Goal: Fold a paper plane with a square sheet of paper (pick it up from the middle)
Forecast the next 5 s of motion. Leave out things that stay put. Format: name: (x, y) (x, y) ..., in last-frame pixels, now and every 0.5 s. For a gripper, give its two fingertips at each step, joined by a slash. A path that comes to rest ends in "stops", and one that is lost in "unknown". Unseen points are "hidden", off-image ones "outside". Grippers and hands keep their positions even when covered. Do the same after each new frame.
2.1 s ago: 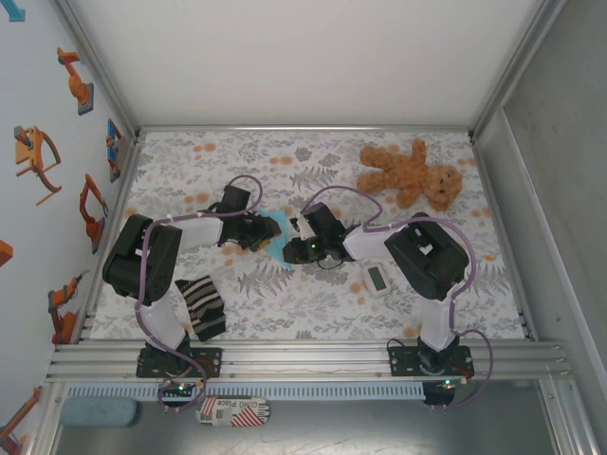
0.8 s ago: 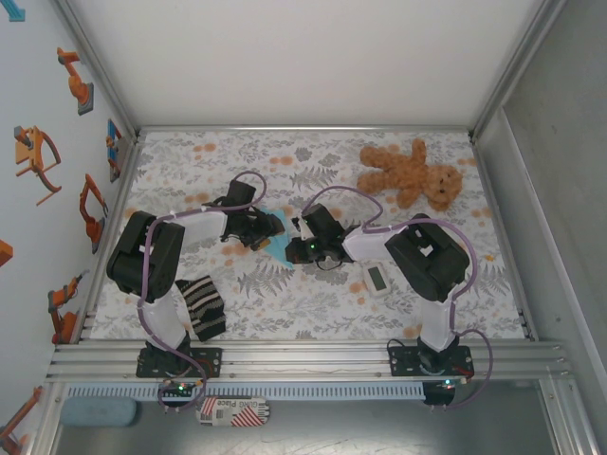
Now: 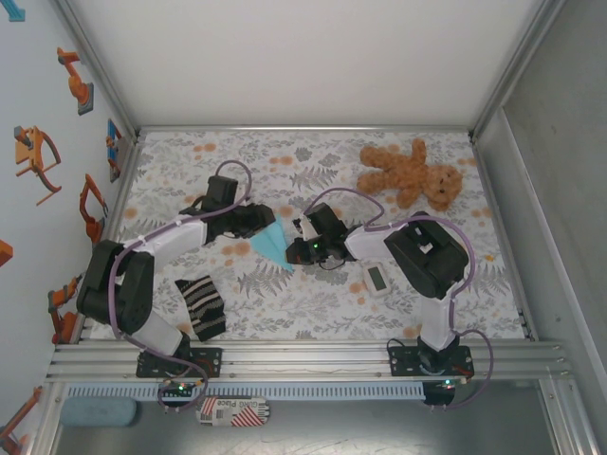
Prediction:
robot's left gripper: (267, 224)/(275, 220) (277, 237)/(279, 235) stops

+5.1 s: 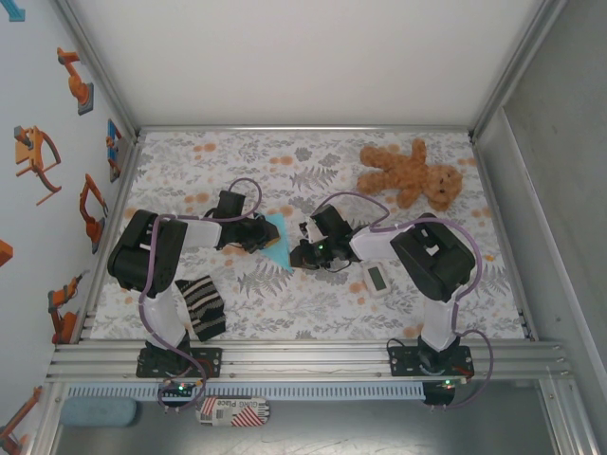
robot's right gripper: (289, 264)/(291, 265) (290, 253)/(292, 253) (281, 258)/(281, 258) (282, 261)/(283, 261) (283, 262)/(283, 262) (284, 262)/(285, 262) (285, 253)/(286, 253) (286, 250)/(287, 250) (282, 256)/(282, 256) (285, 258)/(285, 258) (287, 262)/(288, 262)

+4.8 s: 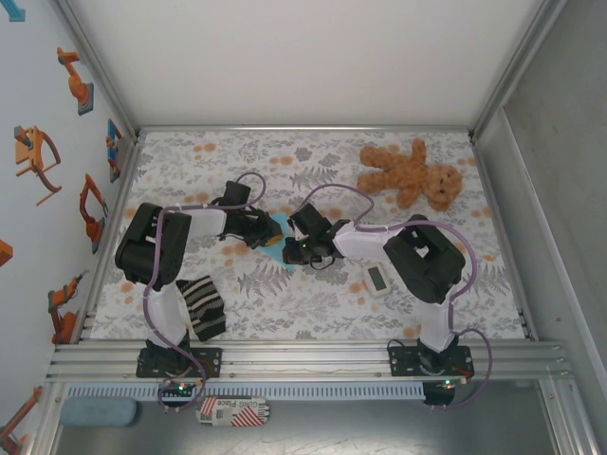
robot's left gripper: (280, 239)/(282, 237) (280, 239)/(282, 237) (280, 239)/(282, 238) (280, 239)/(282, 238) (280, 239)/(282, 238) (280, 240)/(282, 238) (280, 240)/(282, 238) (280, 240)/(282, 238) (280, 238)/(283, 237) (282, 250)/(282, 249) (285, 255)/(285, 255)
robot's right gripper: (285, 259)/(285, 259) (288, 263)/(288, 263) (291, 268)/(291, 268) (292, 270)/(292, 270) (283, 257)/(283, 257) (285, 262)/(285, 262) (299, 277)/(299, 277) (282, 254)/(282, 254) (284, 256)/(284, 256) (286, 263)/(286, 263) (286, 265)/(286, 265)

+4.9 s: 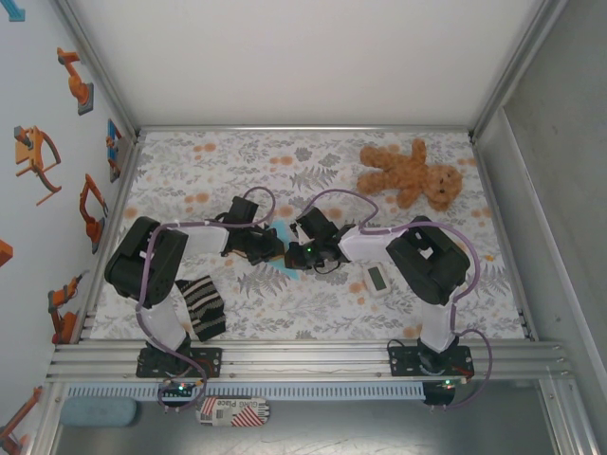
light blue folded paper: (279, 246) (278, 247) (277, 249) (278, 250) (279, 250) (279, 249) (278, 249) (281, 250) (280, 249) (280, 249) (274, 217)
robot's left gripper: (286, 254)/(286, 254) (284, 251)/(284, 251) (268, 229)/(268, 229) (277, 235)/(277, 235) (281, 247)/(282, 247) (269, 235)/(269, 234) (248, 218)/(249, 218) (239, 219)/(246, 213) (265, 240)/(272, 235) (265, 241)/(271, 236) (254, 211)/(263, 202)
robot's right gripper: (286, 265)/(286, 265) (287, 265)/(287, 265) (291, 268)/(291, 268) (291, 269)/(291, 269) (291, 269)/(291, 269) (291, 268)/(291, 268) (291, 267)/(291, 267) (290, 233)/(293, 234) (287, 237)/(294, 238) (286, 243)/(286, 243) (284, 203)/(284, 203)

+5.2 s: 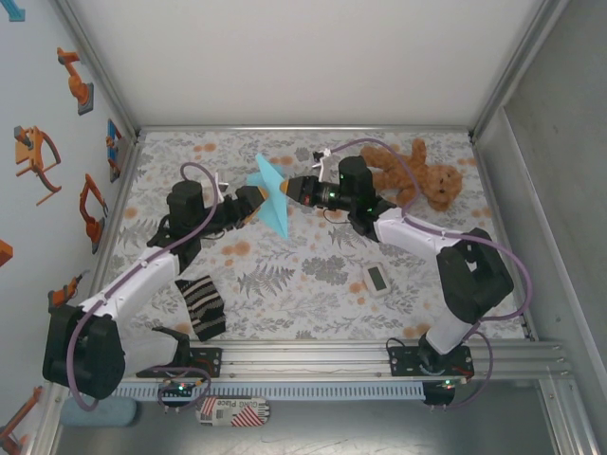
light blue folded paper: (269, 195) (266, 185) (272, 179) (268, 182) (258, 188) (246, 207) (242, 222) (248, 230) (255, 231) (260, 226) (264, 225)
robot's left gripper: (259, 205)/(267, 197) (271, 188)/(275, 184) (275, 183)/(277, 181) (272, 182)/(273, 182) (263, 190)/(263, 190) (243, 216)/(243, 216) (251, 223)/(252, 224) (261, 231)/(268, 235) (280, 241)/(293, 241) (242, 237)/(257, 231) (244, 236)/(257, 231)
robot's right gripper: (281, 187)/(281, 187) (279, 177)/(279, 177) (283, 171)/(283, 172) (290, 170)/(292, 174) (320, 179)/(327, 182) (345, 190)/(355, 193) (351, 198)/(360, 200) (348, 197)/(356, 200) (340, 199)/(349, 203) (332, 201)/(343, 205) (331, 204)/(342, 208)

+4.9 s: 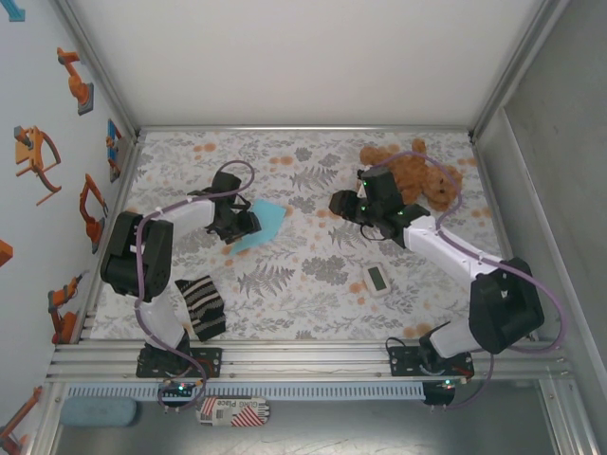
light blue folded paper: (260, 225) (281, 227) (282, 229) (284, 230) (284, 230) (281, 229) (298, 227) (316, 227) (326, 228) stops
robot's left gripper: (242, 236)/(256, 231) (269, 243)/(277, 241) (275, 247)/(279, 246) (275, 247)/(278, 246) (274, 247)/(278, 246) (271, 247)/(277, 245) (258, 233)/(273, 229) (283, 235)/(302, 241) (306, 240)/(319, 254) (315, 241)/(324, 256) (313, 244)/(319, 254)
robot's right gripper: (332, 203)/(342, 207) (319, 220)/(328, 224) (307, 239)/(314, 244) (297, 232)/(305, 237) (291, 231)/(295, 234) (292, 231)/(292, 231) (307, 226)/(307, 226) (325, 231)/(325, 231) (329, 233)/(329, 233) stops

